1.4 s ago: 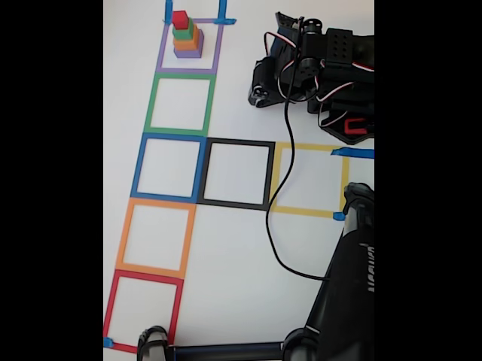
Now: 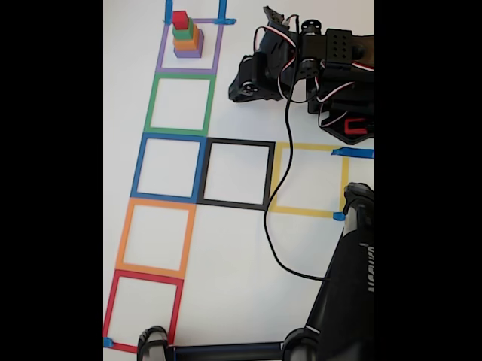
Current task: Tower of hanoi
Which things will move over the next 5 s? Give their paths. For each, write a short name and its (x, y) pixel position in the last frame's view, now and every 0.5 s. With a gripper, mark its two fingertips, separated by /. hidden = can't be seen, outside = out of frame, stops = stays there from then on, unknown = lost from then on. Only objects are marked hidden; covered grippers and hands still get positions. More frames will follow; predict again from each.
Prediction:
black robot gripper: (230, 98)/(232, 92) (230, 98)/(232, 92) (230, 98)/(232, 92) (230, 98)/(232, 92) (230, 98)/(232, 92) (230, 99)/(231, 93) (209, 80)/(211, 74) (184, 56)/(187, 49) (159, 32)/(162, 25) (169, 10)/(171, 4) (196, 2)/(199, 1)

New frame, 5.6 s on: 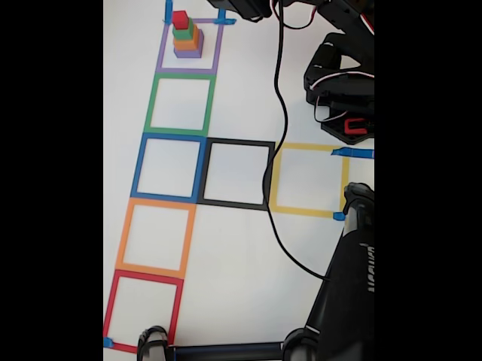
black robot gripper: (202, 2)/(206, 0) (200, 17)/(204, 9) (185, 16)/(189, 8) (186, 15)/(189, 6) (178, 15)/(188, 0) (176, 16)/(190, 0) (174, 17)/(193, 0) (173, 22)/(192, 0) (171, 26)/(190, 0) (167, 30)/(186, 1) (161, 33)/(179, 4)

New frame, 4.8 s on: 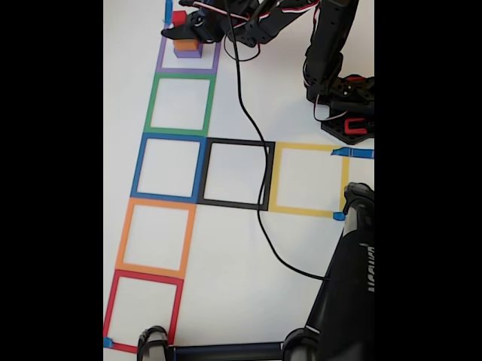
small red cube: (180, 20) (180, 20) (180, 21) (180, 22) (178, 23) (179, 23) hidden hidden hidden (194, 18) (199, 64)
black robot gripper: (161, 32)/(179, 3) (162, 35)/(178, 7) (165, 36)/(180, 11) (169, 36)/(182, 15) (169, 31)/(180, 15) (170, 30)/(181, 15) (151, 14)/(160, 7) (142, 3)/(149, 0) (175, 8)/(181, 0) (193, 31)/(198, 18) (195, 75)/(199, 61)

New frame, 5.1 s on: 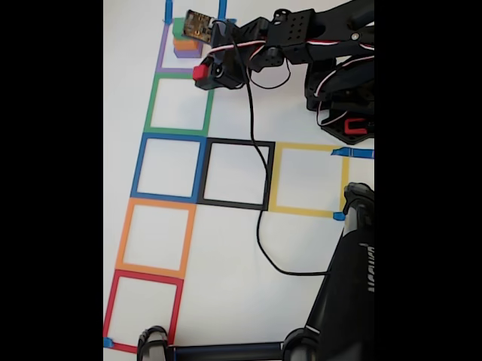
small red cube: (200, 73) (190, 82) (186, 80) (184, 77) (184, 80) (185, 85) (184, 89) (186, 92) stops
black robot gripper: (196, 84)/(200, 69) (184, 92)/(188, 75) (179, 90)/(185, 73) (177, 87)/(183, 70) (177, 90)/(183, 73) (178, 94)/(183, 77) (177, 98)/(182, 81) (178, 103)/(182, 82) (162, 91)/(168, 66) (174, 55)/(179, 38) outside

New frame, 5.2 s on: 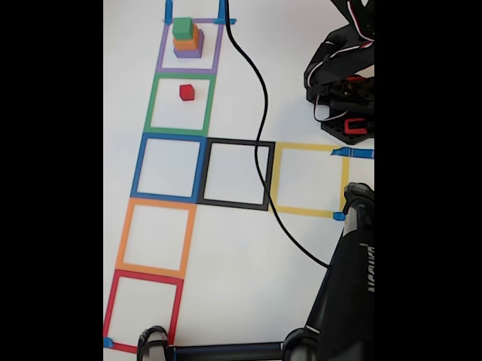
green cube: (183, 29) (183, 29) (183, 29) (183, 29) (183, 29) (182, 29) (182, 29) (182, 29) (182, 30) (180, 27) (167, 8)
black robot gripper: outside outside (197, 31)/(215, 2) (182, 41)/(200, 11) (171, 42)/(188, 13) (165, 44)/(182, 14) (168, 46)/(183, 16) (170, 45)/(184, 18) (173, 43)/(185, 20) (173, 37)/(183, 18) (164, 18)/(171, 5)

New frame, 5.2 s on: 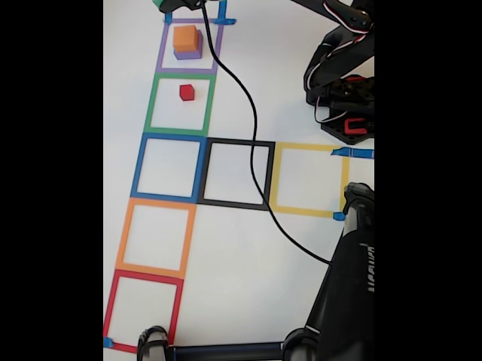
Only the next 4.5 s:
green cube: (162, 0) hidden (201, 45) (192, 99) (177, 128) (177, 135) (178, 142) (178, 150) (177, 154) (178, 155)
black robot gripper: (160, 10)/(166, 0) outside (203, 63)/(204, 35) (196, 114)/(194, 88) (179, 142)/(177, 117) (179, 148)/(177, 124) (180, 154)/(176, 131) (180, 162)/(176, 139) (179, 166)/(175, 143) (180, 167)/(175, 144)

